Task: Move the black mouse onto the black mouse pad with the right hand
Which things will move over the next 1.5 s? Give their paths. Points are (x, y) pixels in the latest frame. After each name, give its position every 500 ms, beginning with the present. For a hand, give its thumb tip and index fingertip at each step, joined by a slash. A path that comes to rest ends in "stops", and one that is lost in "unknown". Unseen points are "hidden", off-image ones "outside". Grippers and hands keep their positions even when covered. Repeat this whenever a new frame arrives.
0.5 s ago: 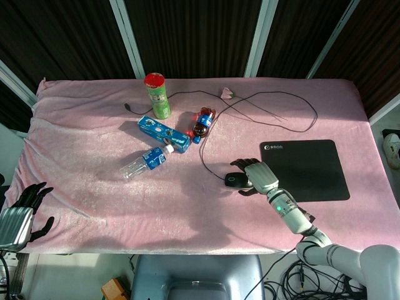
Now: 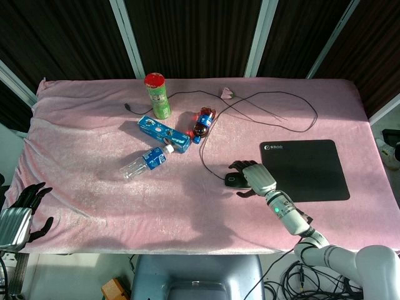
black wired mouse: (239, 180) (241, 179) (268, 166) (301, 174)
right robot hand: (237, 193)/(229, 167) (236, 187)/(239, 172) (262, 174)/(269, 157) (296, 182)/(300, 155)

